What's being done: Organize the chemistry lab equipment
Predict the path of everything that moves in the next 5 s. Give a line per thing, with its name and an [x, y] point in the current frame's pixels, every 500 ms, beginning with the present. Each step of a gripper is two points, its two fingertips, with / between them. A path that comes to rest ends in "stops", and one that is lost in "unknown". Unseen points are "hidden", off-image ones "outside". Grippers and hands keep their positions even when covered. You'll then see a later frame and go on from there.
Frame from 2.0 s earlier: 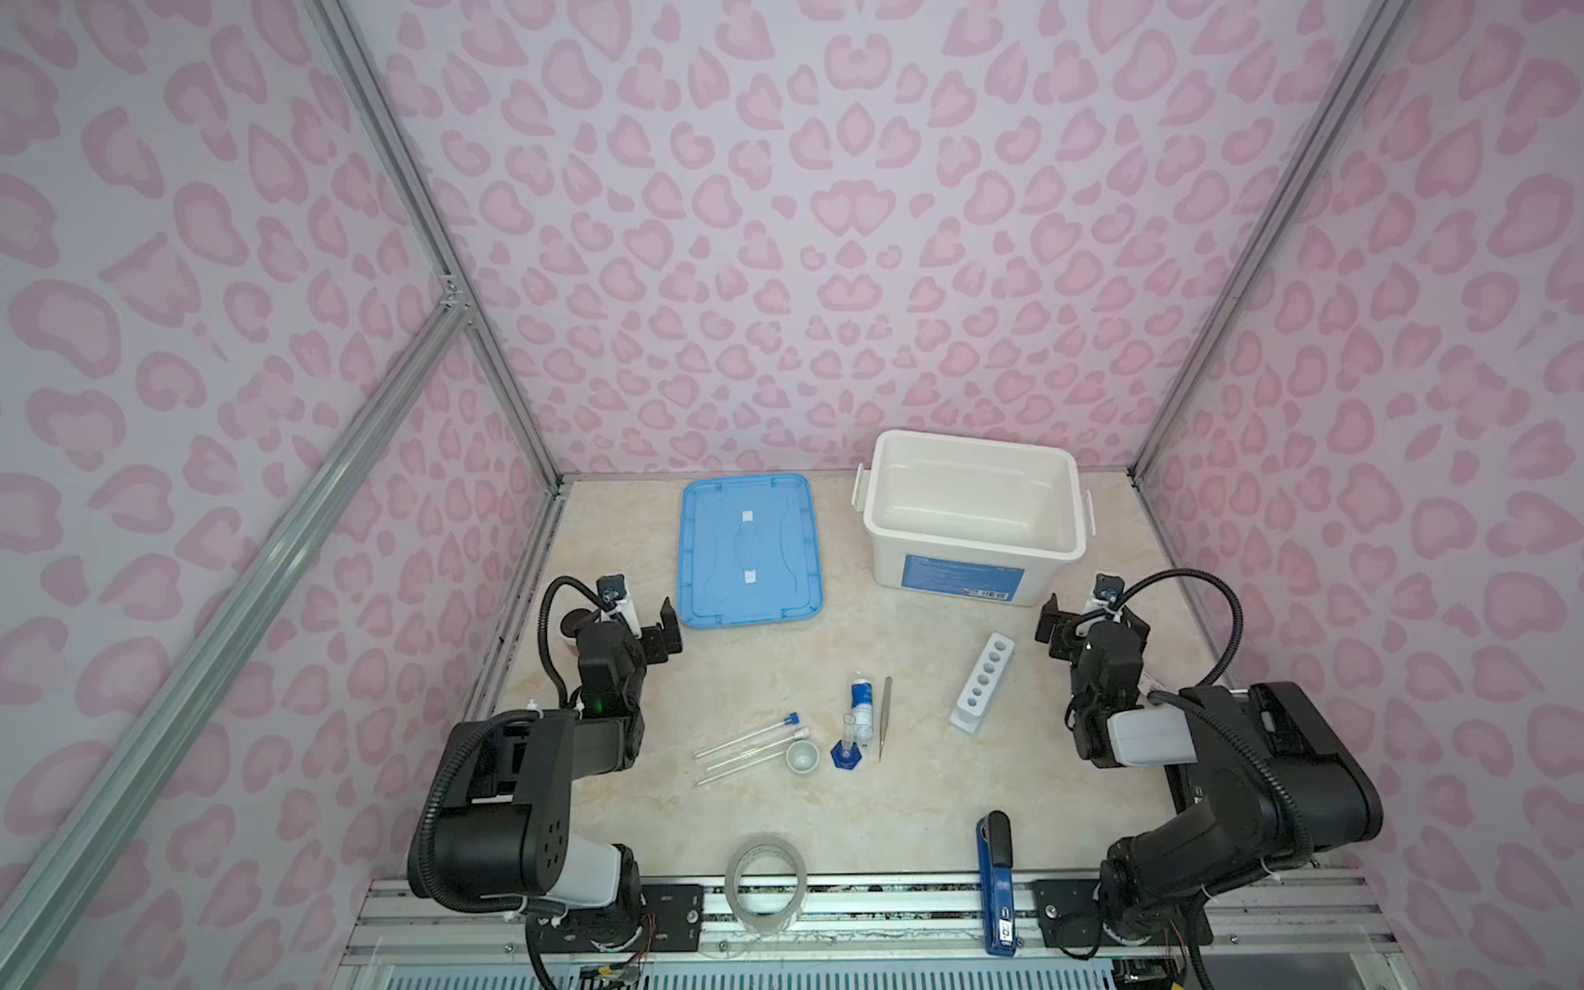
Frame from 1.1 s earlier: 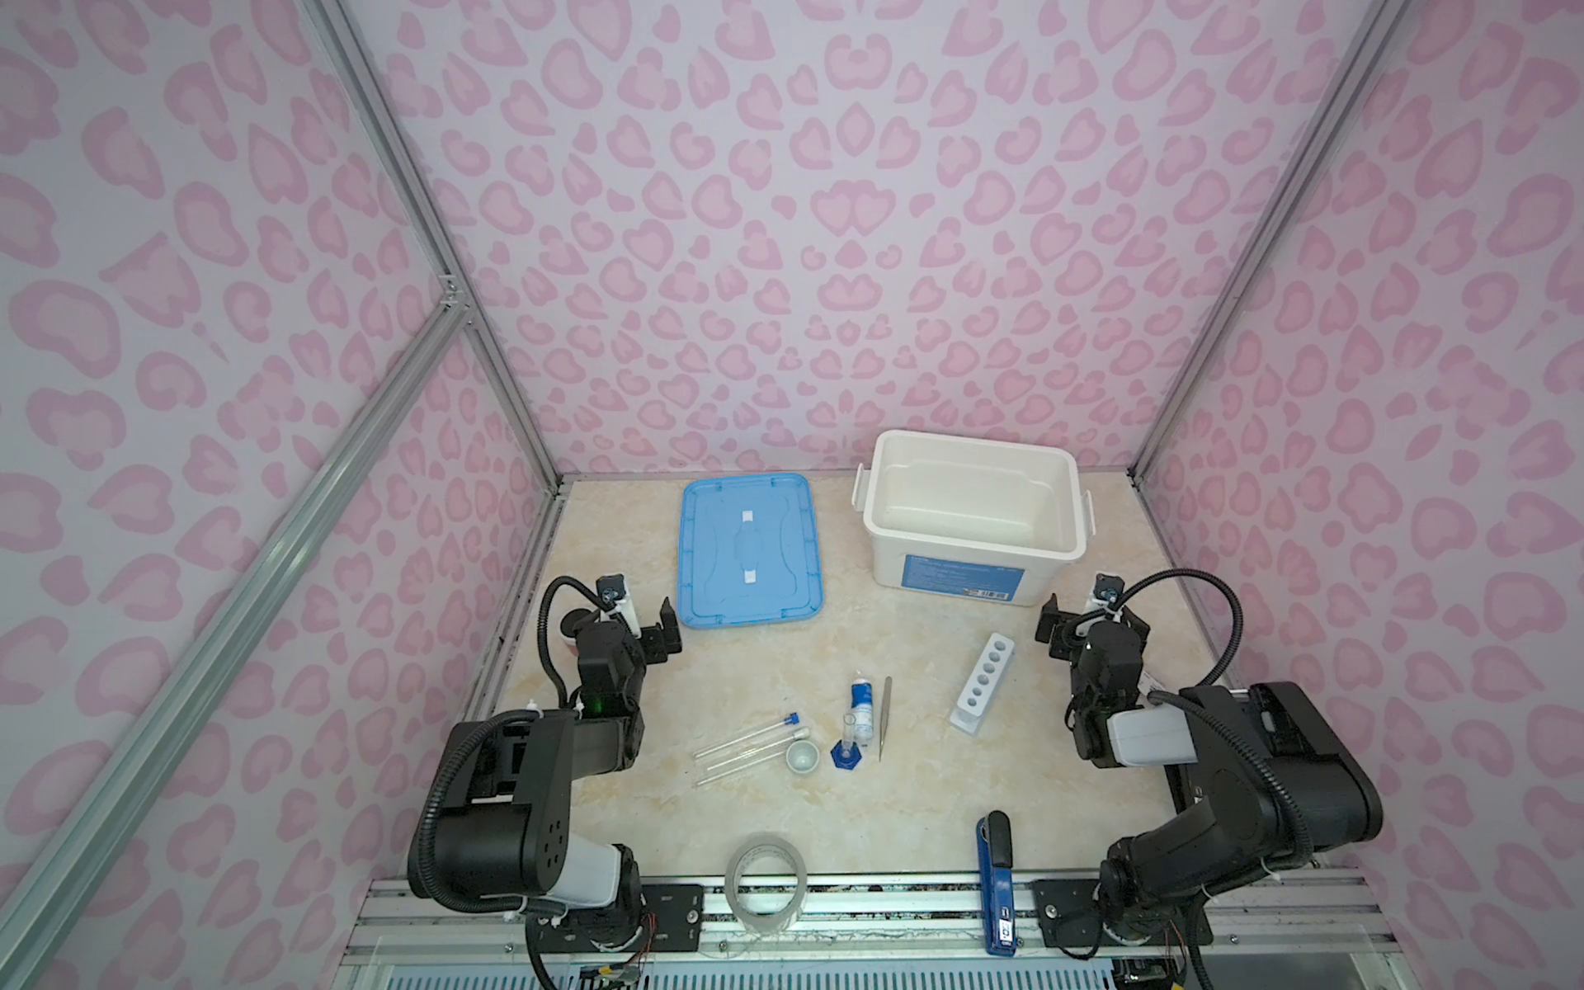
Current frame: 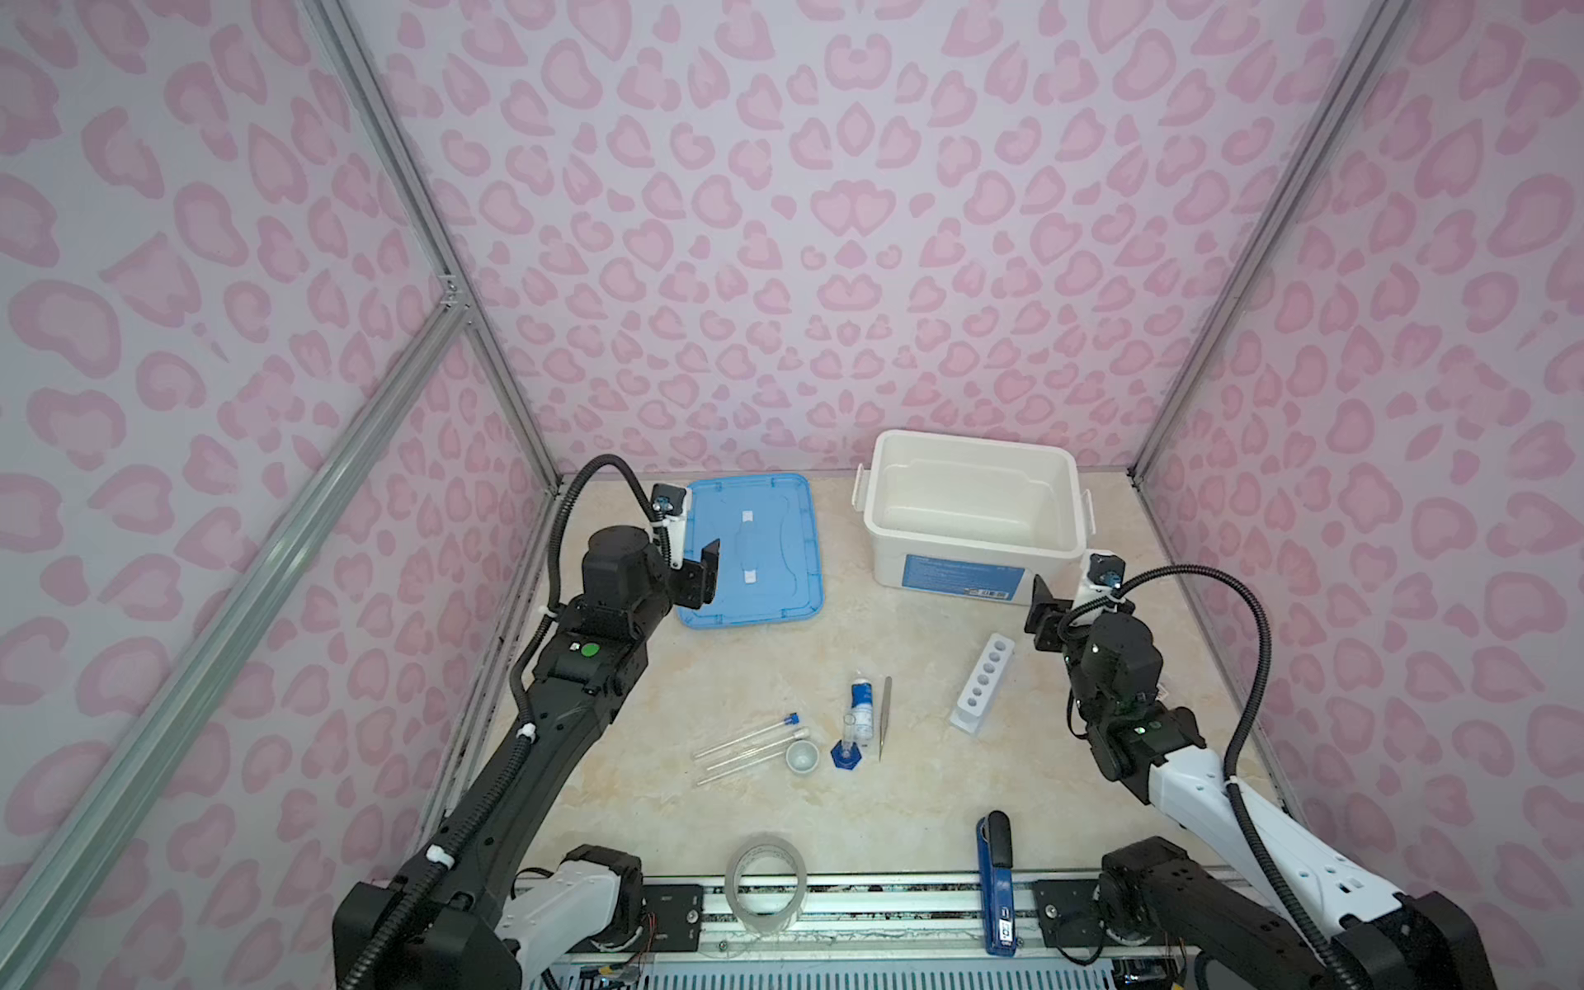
blue-capped test tube: [747, 738] [747, 738] [747, 738] [747, 738] [747, 738] [745, 733] [743, 727] [744, 729] [743, 720] [759, 684] [782, 639]
robot's left gripper: [665, 531]/[715, 543] [716, 644]/[748, 677] [729, 689]/[753, 724] [738, 696]/[760, 730] [742, 701]/[763, 734] [746, 706]/[763, 734] [751, 711]/[762, 729] [756, 716]/[762, 726] [755, 713]/[760, 721] [768, 662]/[774, 670] [800, 612]/[806, 620]
robot's right gripper: [1037, 578]/[1091, 583] [1010, 584]/[1062, 580] [1001, 595]/[1050, 590] [997, 599]/[1043, 594] [996, 600]/[1042, 595] [996, 601]/[1042, 596] [1000, 602]/[1046, 598] [1007, 599]/[1053, 598] [1005, 602]/[1051, 601] [997, 587]/[1041, 585] [967, 565]/[1004, 556]

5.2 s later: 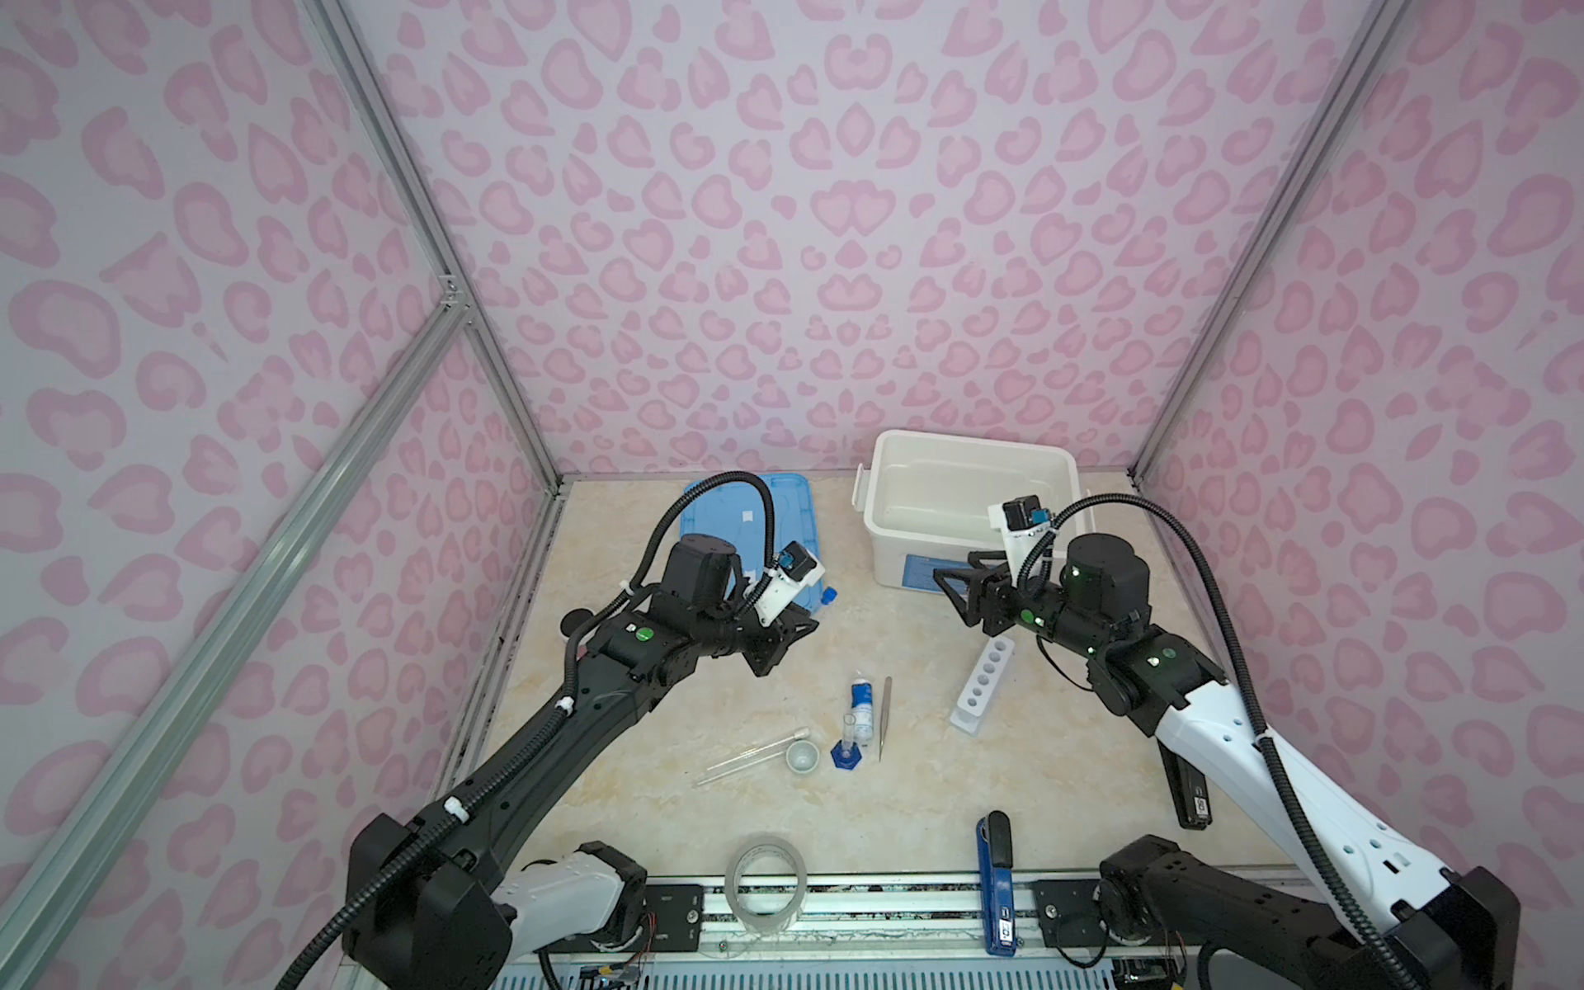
blue-capped test tube: [789, 624] [794, 625] [797, 626] [797, 626] [797, 625] [800, 621] [843, 614] [915, 611] [972, 616] [1000, 622] [1008, 624]
robot's right gripper: [935, 572]/[967, 558] [861, 607]/[877, 589] [835, 613]/[846, 596] [827, 612]/[834, 600] [827, 609]/[829, 605] [827, 602]/[830, 598] [851, 595]/[854, 591] [913, 577]/[919, 574] [966, 586]/[972, 584] [1010, 595]/[1017, 594] [1013, 594]/[1020, 593]

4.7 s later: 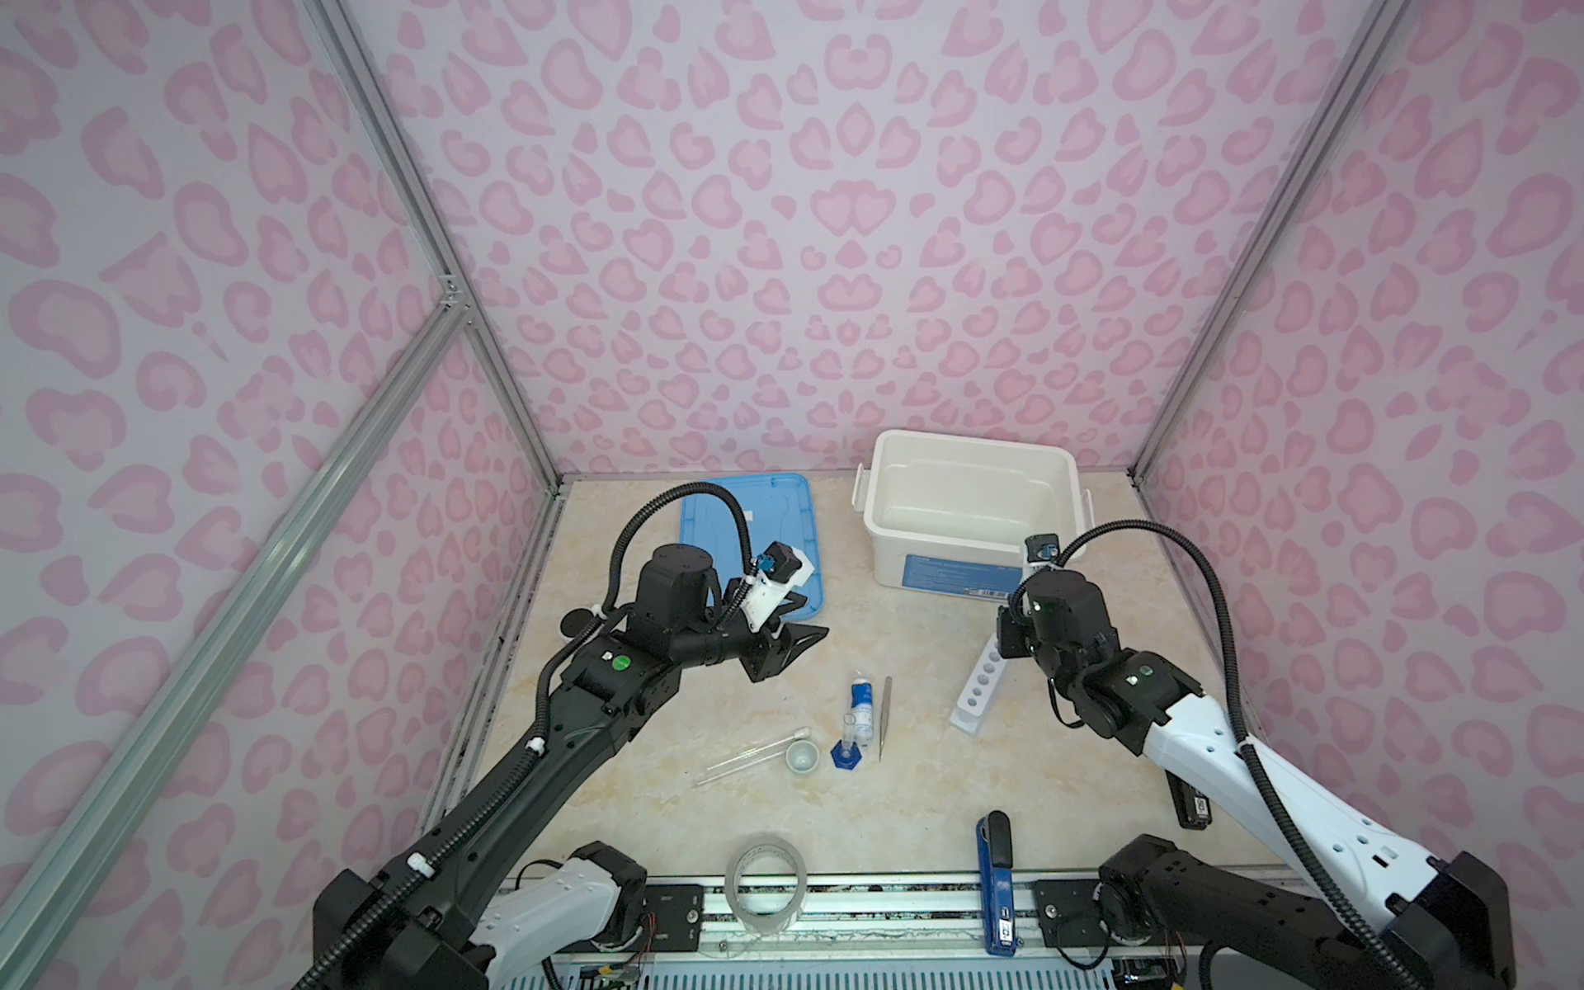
robot's left gripper: [806, 602]/[826, 631] [807, 602]/[826, 631] [807, 602]/[826, 631] [806, 601]/[825, 630] [805, 600]/[824, 628] [798, 603]/[818, 631] [791, 611]/[813, 641] [783, 631]/[807, 661] [763, 657]/[789, 686] [740, 683]/[765, 711] [740, 711]/[761, 739]
robot's right gripper: [1013, 598]/[1019, 598] [1015, 594]/[1021, 594] [1015, 594]/[1022, 594] [1012, 602]/[1018, 602] [1014, 610]/[1020, 610] [1012, 608]/[1018, 608] [1009, 609]/[1017, 609] [1011, 602]/[1031, 602] [1019, 566]/[1044, 566] [1010, 563]/[1035, 561] [1004, 572]/[1028, 570]

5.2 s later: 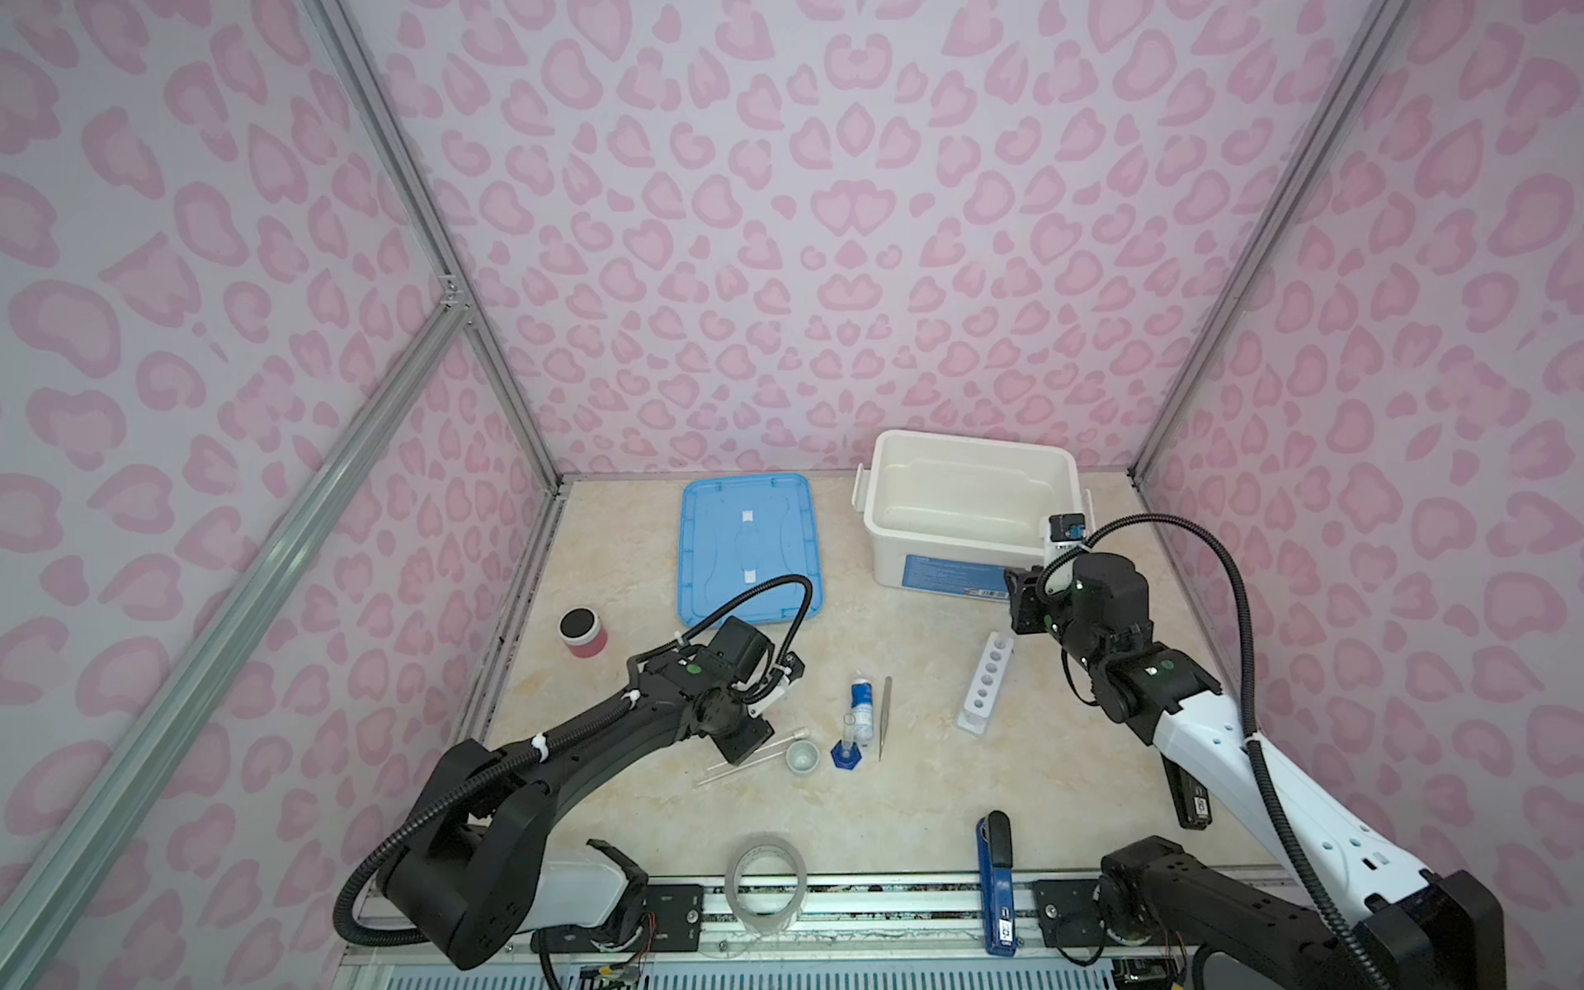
clear uncapped test tube: [757, 750] [757, 750] [752, 740] [752, 738] [752, 738] [753, 736] [759, 706] [778, 647] [795, 631] stops
robot's left gripper: [740, 716]/[760, 744] [742, 722]/[761, 749] [744, 723]/[762, 749] [751, 728]/[764, 746] [758, 730]/[764, 739] [759, 725]/[764, 734] [760, 703]/[766, 711] [784, 642]/[790, 650] [803, 628]/[810, 637] stops
robot's right gripper: [1007, 572]/[1030, 570] [1011, 572]/[1034, 572] [1011, 576]/[1035, 576] [1014, 578]/[1037, 578] [1015, 579]/[1038, 579] [1014, 580]/[1037, 580] [1014, 578]/[1037, 579] [973, 565]/[994, 560] [880, 612]/[893, 597] [836, 617]/[845, 604] [822, 610]/[829, 599]

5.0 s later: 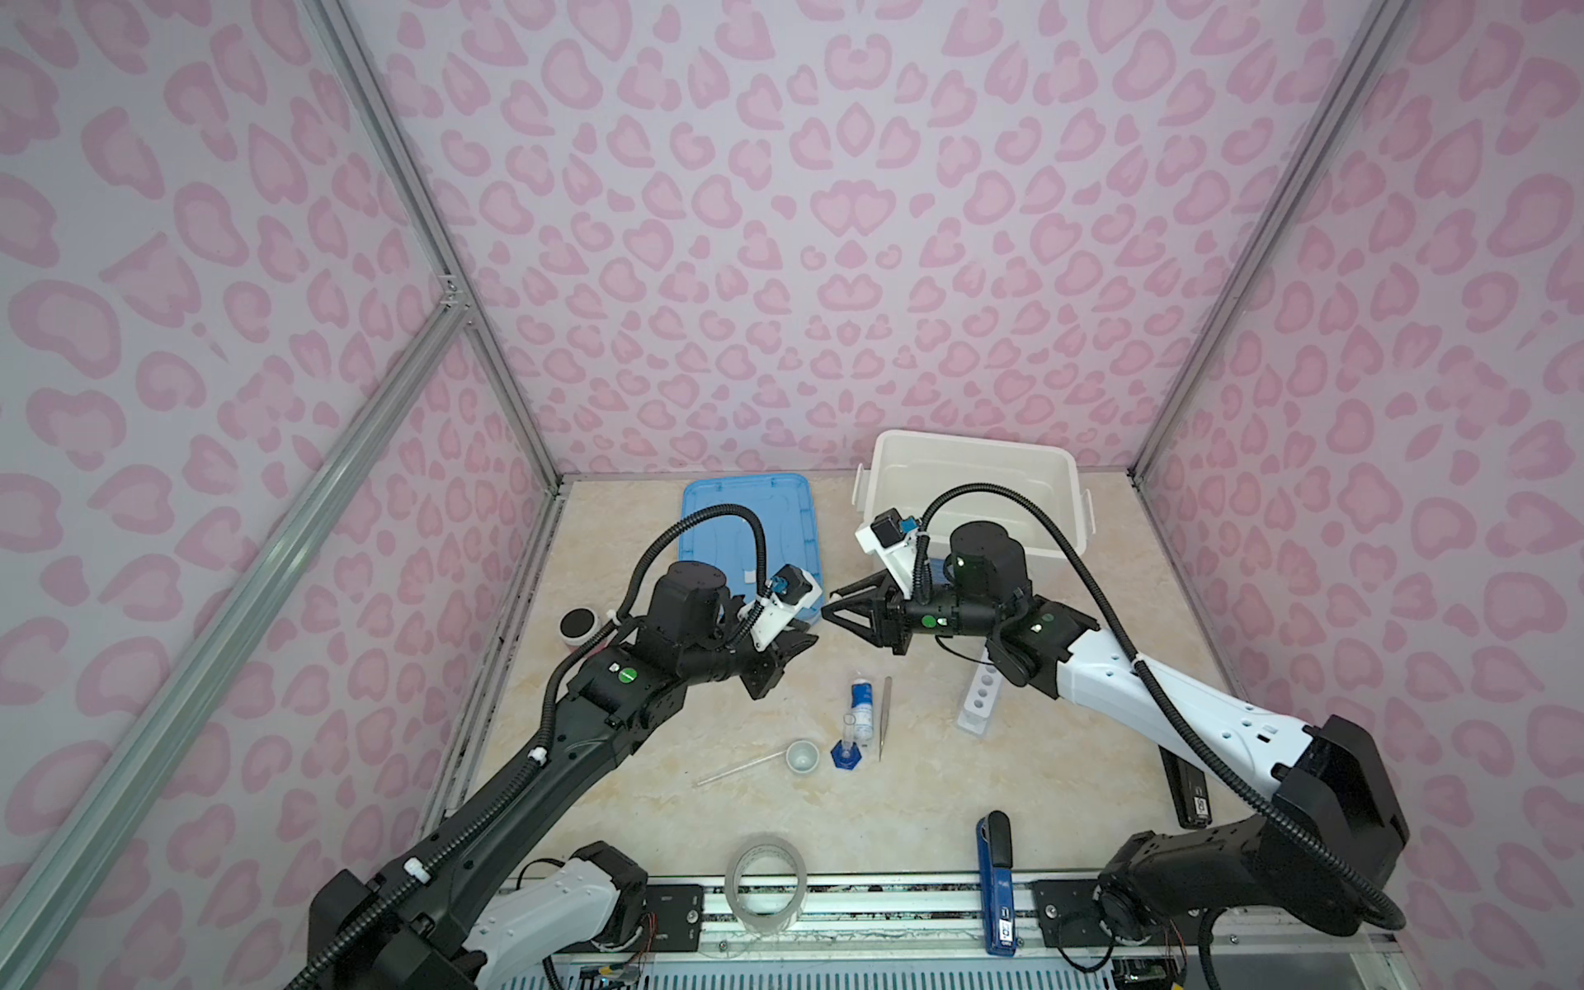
clear uncapped test tube: [797, 629] [799, 629] [801, 625] [835, 622] [911, 616] [975, 628] [1003, 635] stops
robot's right gripper: [823, 611]/[831, 599] [819, 606]/[823, 599] [819, 605]/[821, 601] [835, 594]/[838, 591] [906, 587]/[911, 583] [978, 602]/[985, 599] [1004, 613]/[1011, 611] [1011, 606]/[1018, 605] [1010, 607]/[1017, 606] stops

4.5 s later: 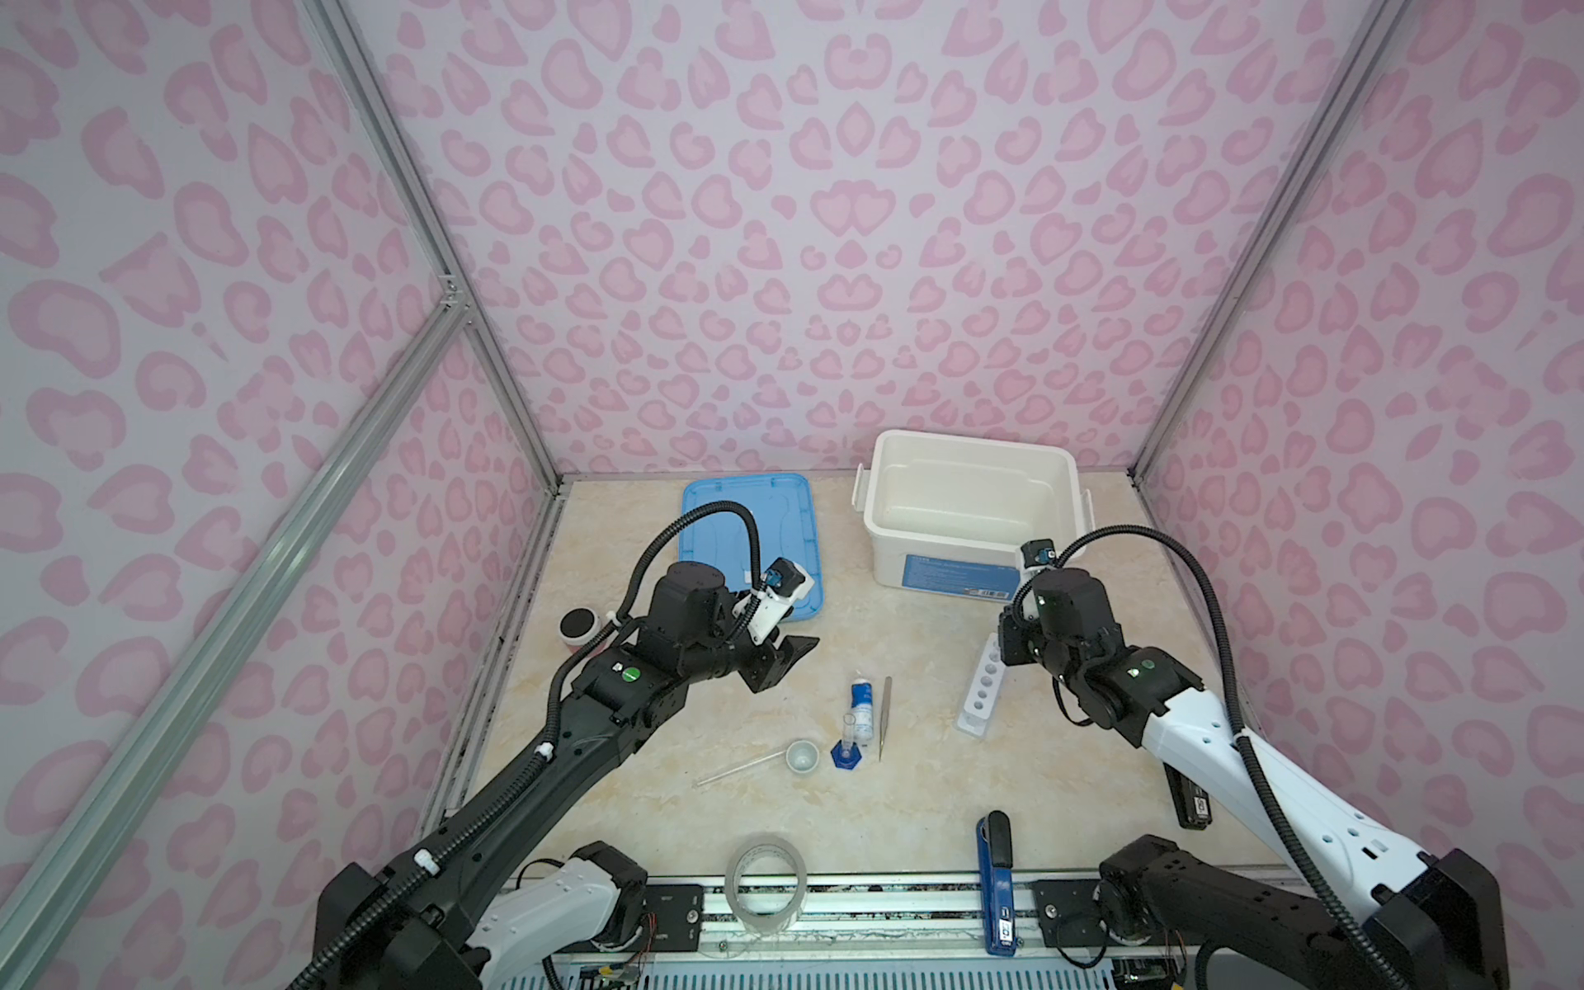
robot's left gripper: [792, 611]/[815, 640] [792, 612]/[815, 641] [793, 614]/[815, 642] [793, 613]/[816, 641] [794, 615]/[816, 643] [792, 615]/[814, 644] [790, 622]/[812, 651] [789, 625]/[811, 654] [782, 648]/[804, 676] [746, 672]/[770, 701] [719, 718]/[738, 751]

